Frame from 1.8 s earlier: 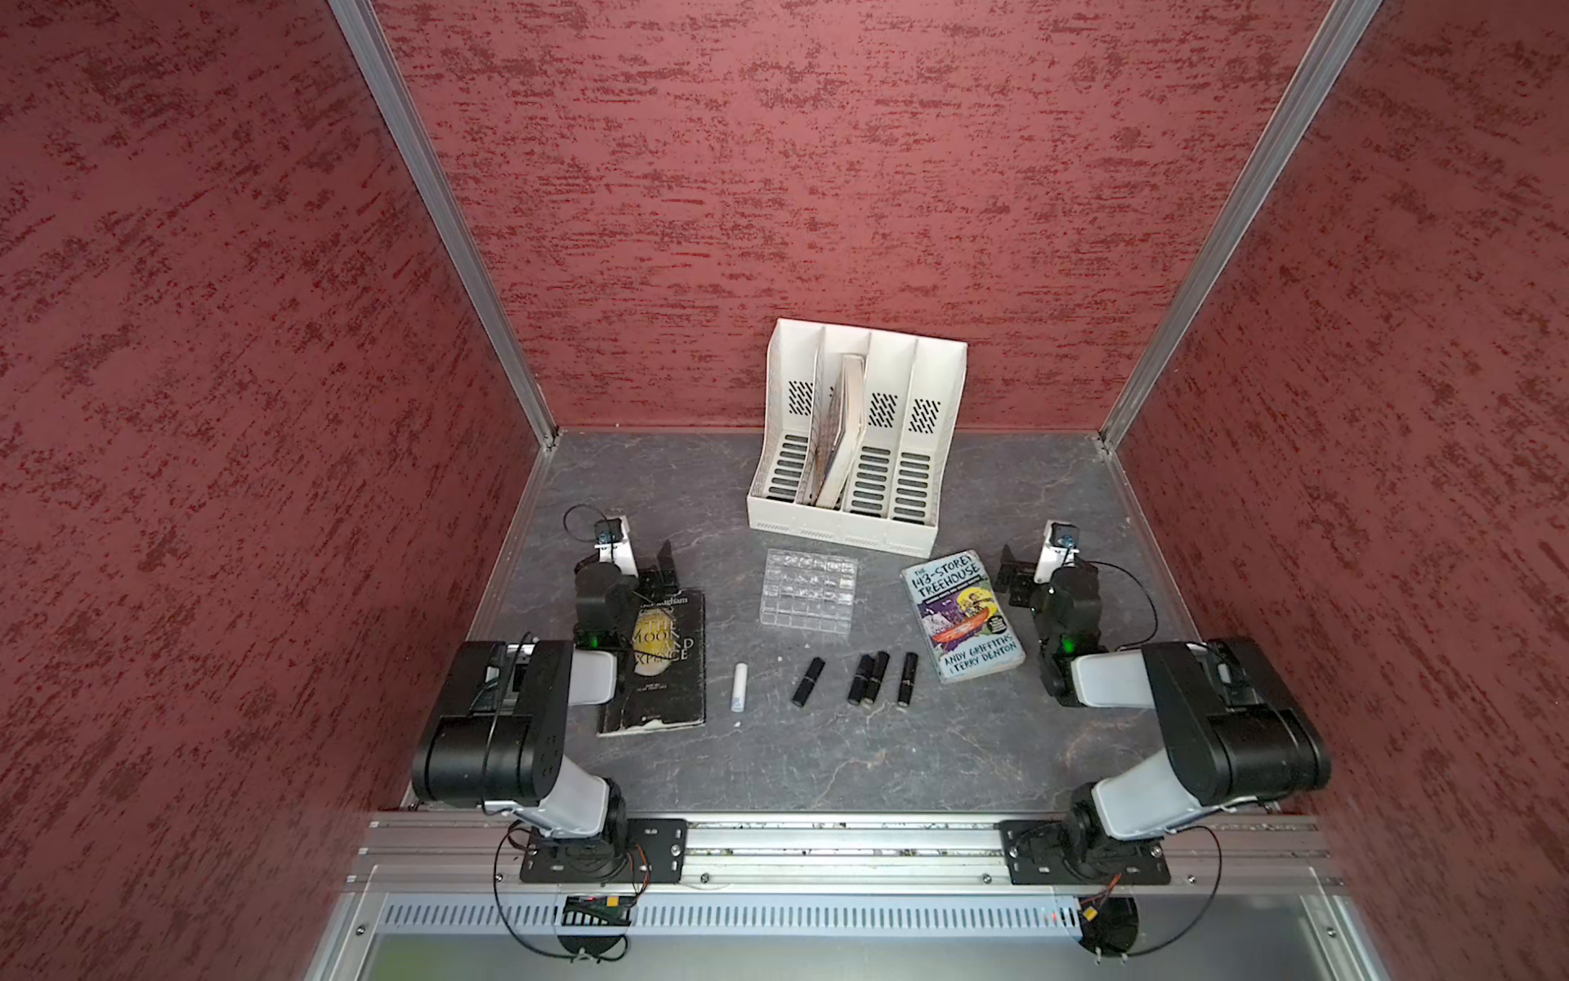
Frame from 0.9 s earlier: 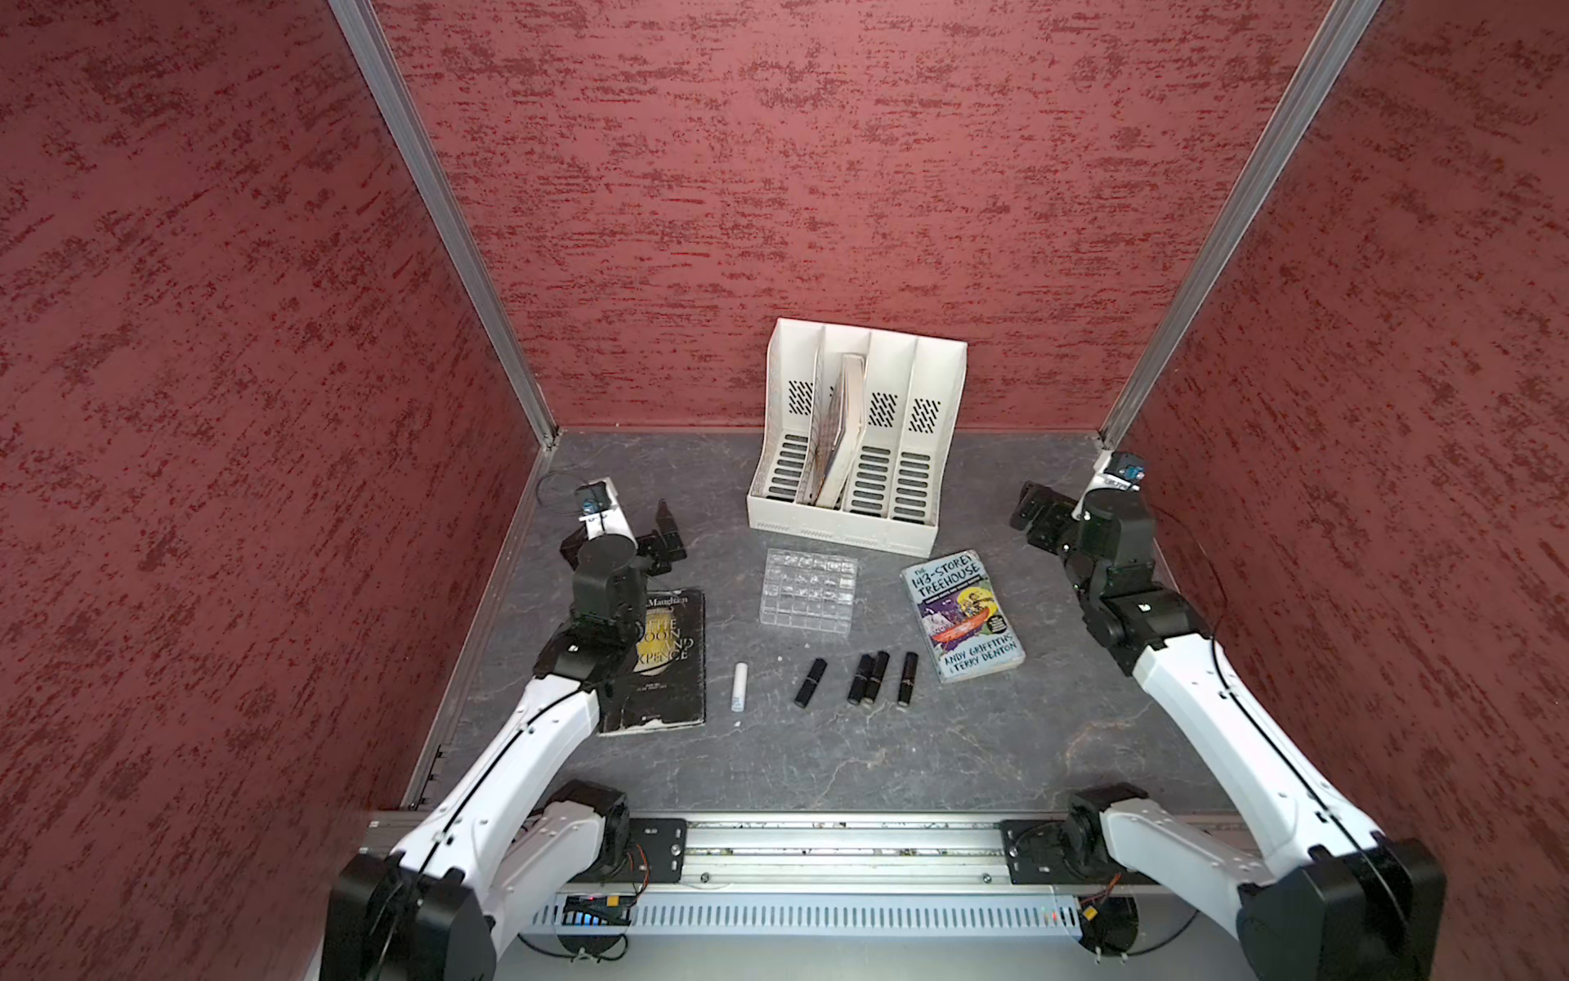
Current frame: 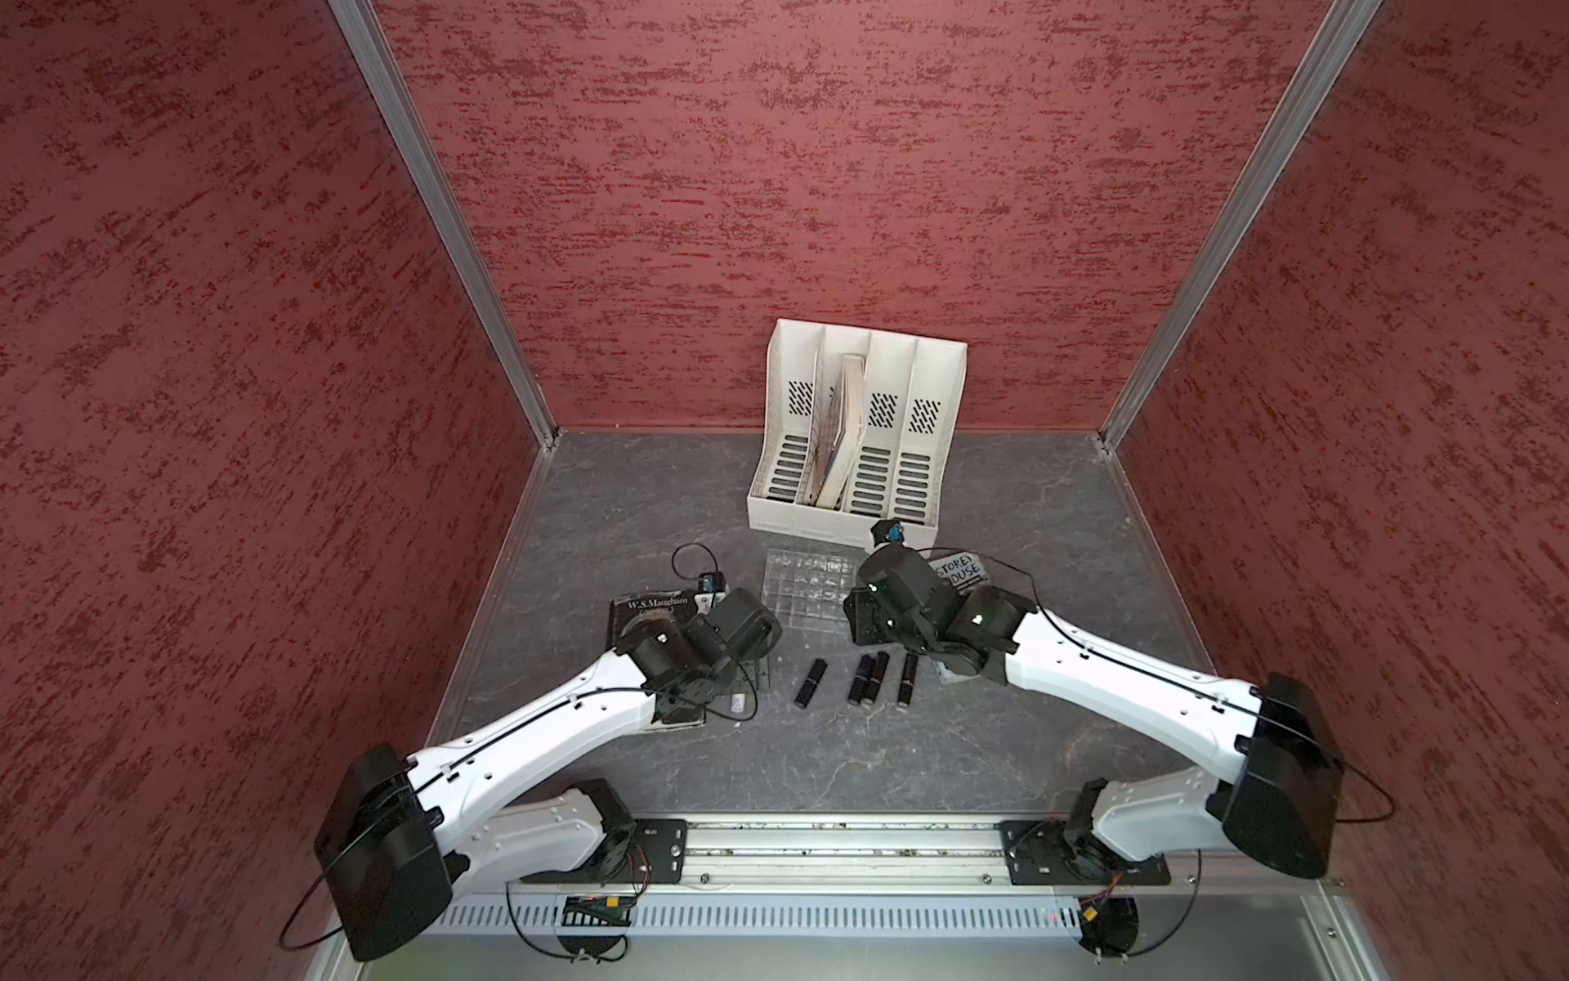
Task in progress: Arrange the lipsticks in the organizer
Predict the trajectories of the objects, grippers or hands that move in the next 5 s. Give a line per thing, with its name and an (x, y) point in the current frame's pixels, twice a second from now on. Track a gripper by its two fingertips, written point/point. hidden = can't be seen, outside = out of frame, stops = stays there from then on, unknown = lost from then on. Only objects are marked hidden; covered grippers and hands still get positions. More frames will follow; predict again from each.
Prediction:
white lipstick: (738, 692) (738, 692) (738, 692) (738, 692) (738, 692) hidden (802, 606) (804, 604) (804, 603) hidden hidden
robot's left gripper: (701, 666)/(756, 661) (720, 698)/(754, 690) (730, 689)/(756, 685) (731, 689)/(750, 687) (730, 697)/(745, 696) (735, 692)/(747, 692) (786, 624)/(798, 627) (795, 620)/(807, 625) (797, 619)/(809, 624) (780, 615)/(821, 634) (663, 601)/(708, 586)
robot's right gripper: (847, 604)/(869, 603) (840, 618)/(857, 616) (839, 619)/(854, 617) (838, 618)/(852, 616) (838, 618)/(850, 616) (830, 625)/(844, 624) (808, 573)/(829, 580) (800, 584)/(819, 589) (794, 596)/(809, 600) (795, 599)/(805, 601) (773, 538)/(785, 537)

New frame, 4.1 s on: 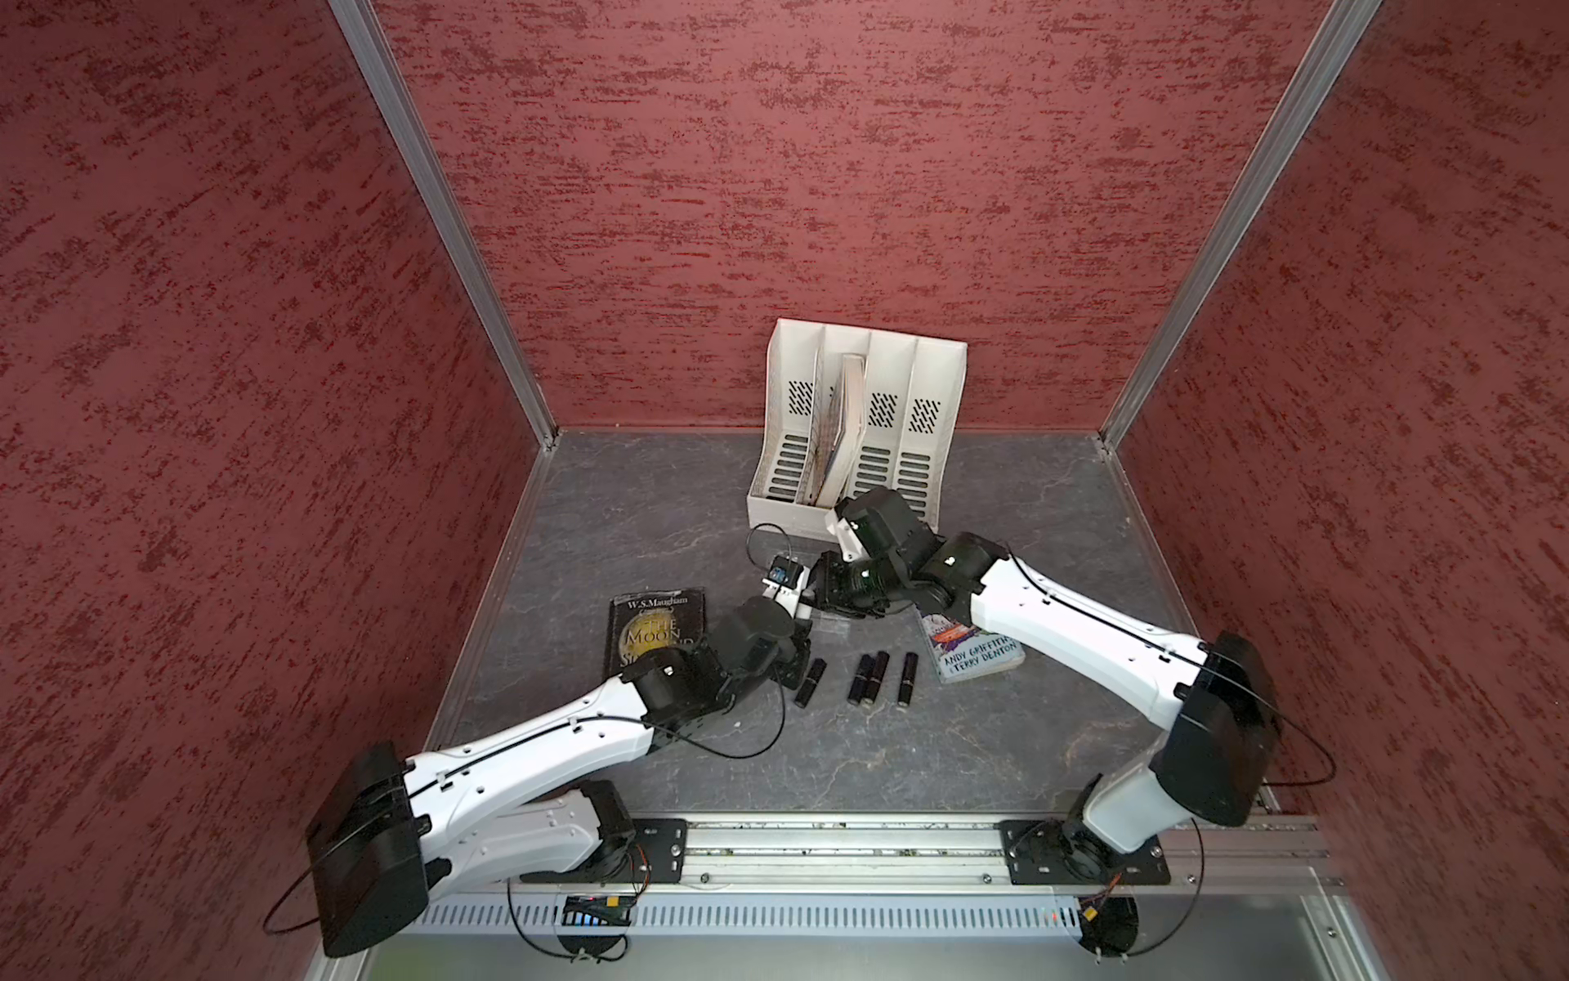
white lipstick: (804, 603) hidden hidden hidden hidden hidden hidden hidden hidden (777, 562) (777, 562)
robot's left gripper: (797, 620)/(809, 625) (772, 614)/(818, 633) (668, 605)/(712, 590) (684, 618)/(725, 602) (687, 616)/(727, 600) (688, 616)/(727, 600) (688, 616)/(727, 601) (688, 616)/(726, 601) (688, 614)/(726, 599) (744, 625)/(786, 626) (790, 683)/(821, 693)
robot's right gripper: (795, 597)/(808, 600) (795, 595)/(806, 597) (765, 536)/(777, 534) (760, 528)/(771, 525) (772, 532)/(783, 529) (772, 536)/(783, 533) (775, 542)/(785, 539) (774, 543)/(783, 540) (771, 545)/(785, 540) (799, 527)/(820, 523) (868, 584)/(891, 585)

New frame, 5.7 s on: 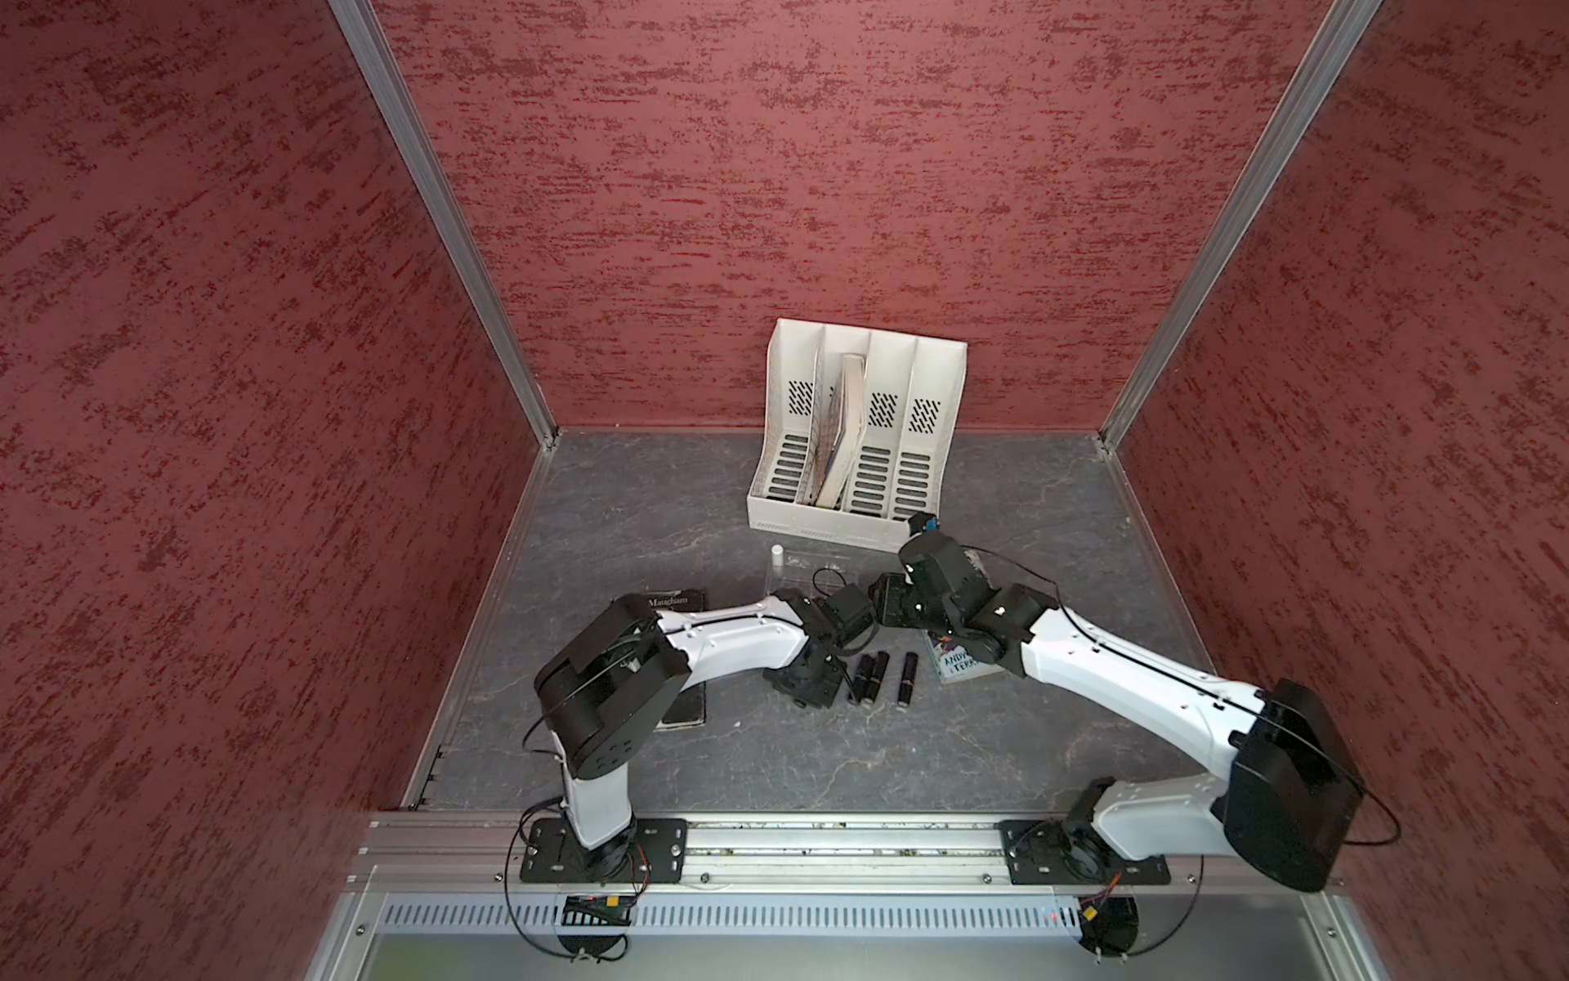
black lipstick: hidden (838, 603) (843, 609) (848, 615) (848, 613) (844, 608) (837, 592) (815, 563) (790, 555) stops
robot's left gripper: (799, 689)/(815, 696) (812, 609)/(821, 610) (846, 621)/(851, 625) (850, 623)/(854, 629) (849, 621)/(853, 626) (846, 619)/(851, 623) (831, 603)/(850, 617) (704, 576)/(742, 565) (695, 597)/(733, 584) stops
robot's right gripper: (871, 591)/(893, 593) (895, 572)/(912, 578) (872, 580)/(884, 588) (846, 598)/(858, 602) (844, 599)/(852, 601) (840, 595)/(848, 598) (833, 582)/(840, 586) (807, 555)/(819, 553) (784, 545)/(796, 540) (787, 527)/(798, 522) (790, 532)/(801, 528)

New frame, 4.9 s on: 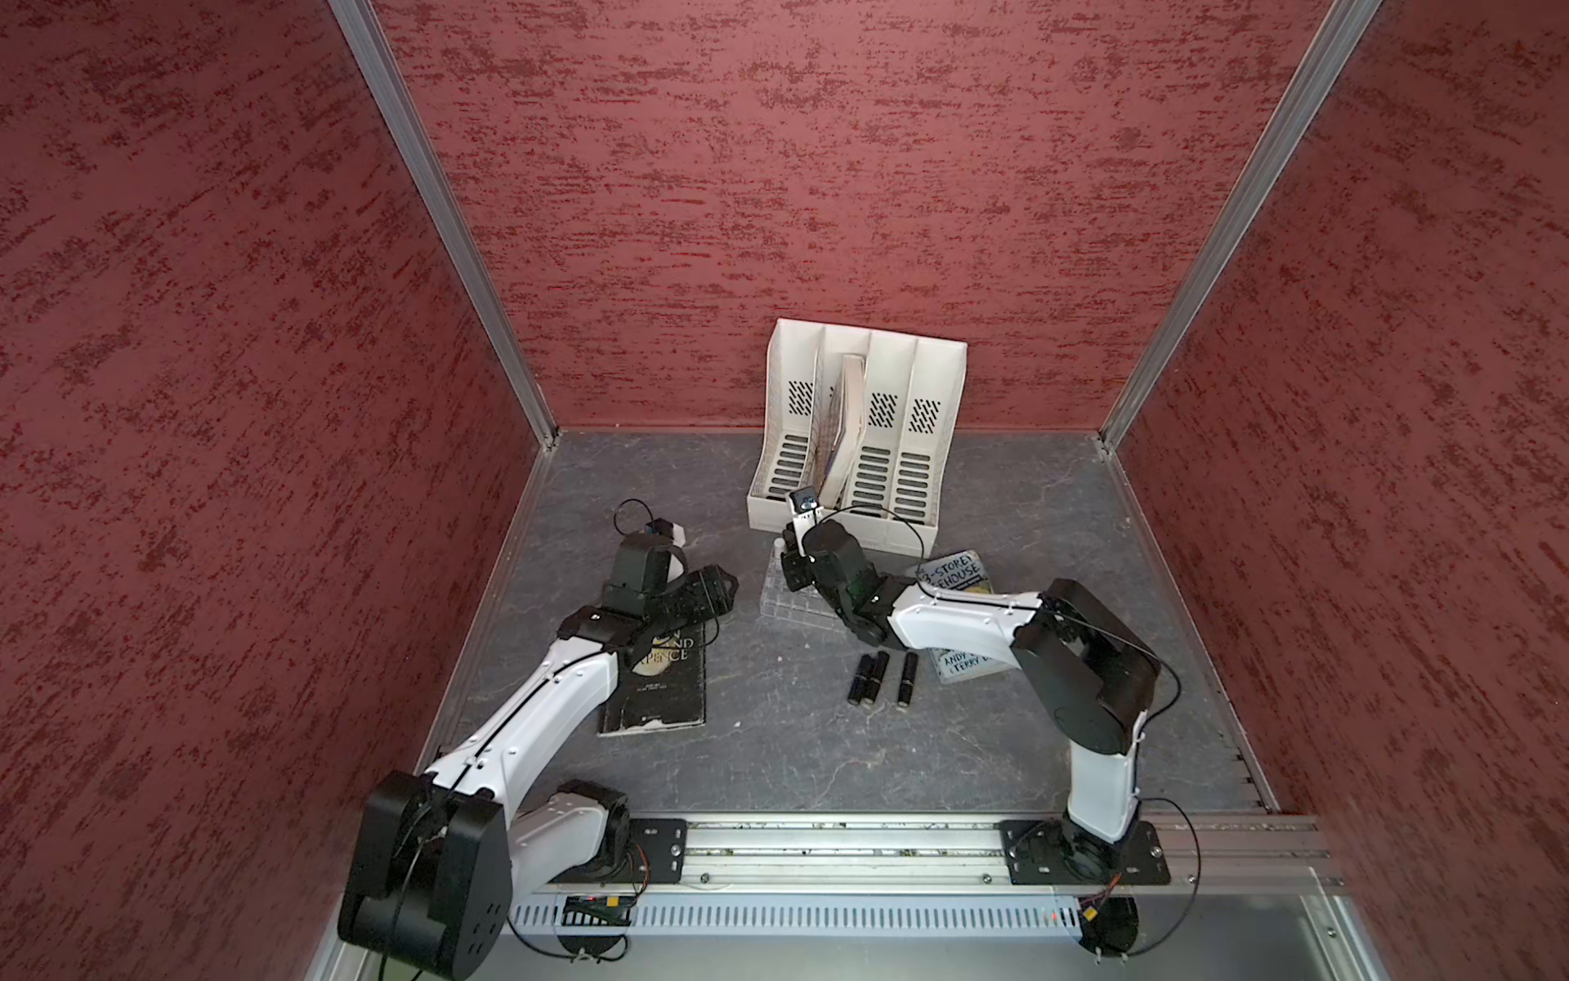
black lipstick: (860, 679) (860, 679) (860, 679) (860, 679) (860, 679) (860, 679) (859, 678) (856, 675) (842, 661) (824, 621) (843, 602)
robot's left gripper: (698, 596)/(735, 583) (697, 596)/(735, 582) (706, 598)/(744, 588) (807, 656)/(844, 667) (839, 668)/(865, 678) (842, 677)/(865, 687) (844, 677)/(864, 687) (845, 679)/(857, 685) (834, 676)/(846, 681) (813, 632)/(823, 633) (842, 606)/(848, 610)
robot's right gripper: (790, 532)/(801, 527) (794, 543)/(806, 538) (790, 548)/(812, 541) (883, 543)/(908, 544) (929, 596)/(947, 599) (932, 596)/(949, 600) (936, 596)/(952, 599) (938, 597)/(953, 600) (937, 597)/(950, 600) (906, 599)/(918, 601) (857, 590)/(873, 593)

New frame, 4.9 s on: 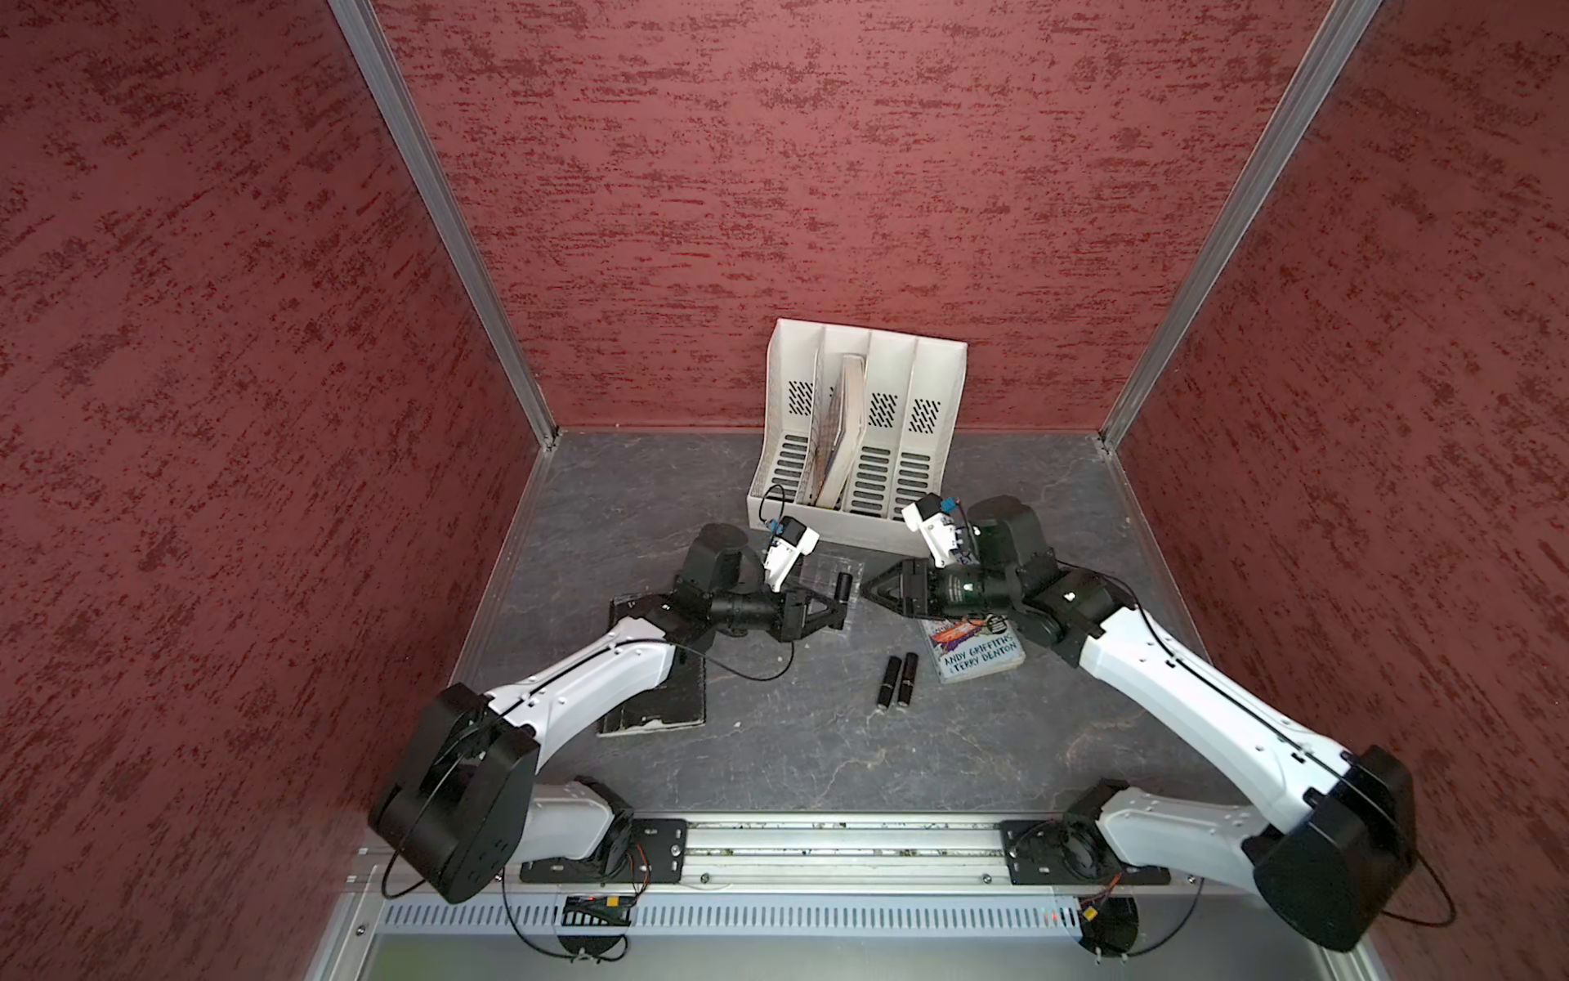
black lipstick: (841, 601) (853, 606) (855, 610) (856, 609) (834, 602) (829, 603) (823, 598) (821, 586) (825, 584) (829, 582) (829, 561)
robot's left gripper: (838, 608)/(844, 611) (853, 613)/(858, 618) (855, 617)/(860, 621) (855, 613)/(865, 621) (826, 609)/(838, 618) (841, 621)/(846, 629) (839, 616)/(841, 621) (823, 606)/(833, 611) (823, 598)/(834, 605) (828, 598)/(838, 605) (777, 574)/(817, 588)
robot's right gripper: (862, 590)/(878, 593) (852, 591)/(866, 595) (851, 592)/(862, 595) (847, 592)/(856, 594) (825, 580)/(830, 579) (818, 585)/(821, 582) (817, 583)/(819, 580) (831, 566)/(853, 572) (822, 561)/(845, 569) (819, 569)/(830, 573) (823, 553)/(834, 555)

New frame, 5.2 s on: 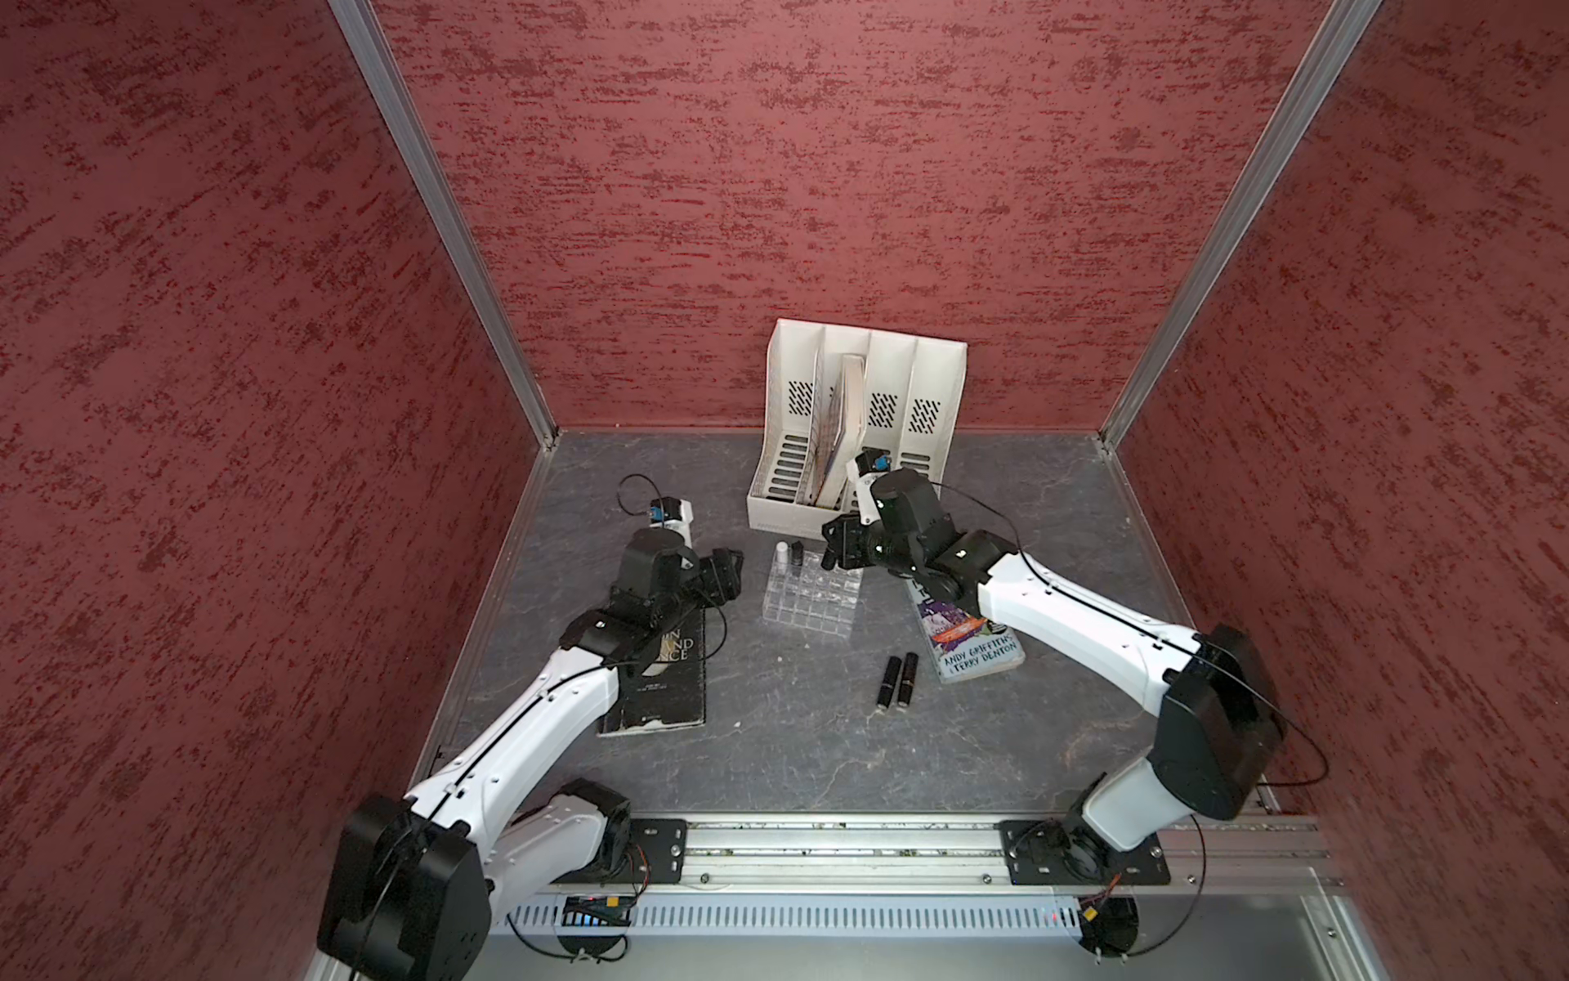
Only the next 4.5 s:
robot's left gripper: (702, 563)/(742, 557) (701, 595)/(739, 585) (703, 604)/(741, 593) (721, 607)/(758, 598) (739, 610)/(775, 603) (748, 609)/(785, 605) (753, 604)/(790, 601) (752, 605)/(789, 602) (757, 605)/(797, 607) (843, 648)/(884, 667)
robot's right gripper: (824, 530)/(836, 529) (808, 528)/(819, 524) (800, 531)/(811, 527) (801, 537)/(812, 533) (799, 535)/(810, 531) (800, 535)/(811, 531) (803, 534)/(813, 530) (803, 534)/(816, 530) (813, 535)/(832, 529) (895, 556)/(915, 559)

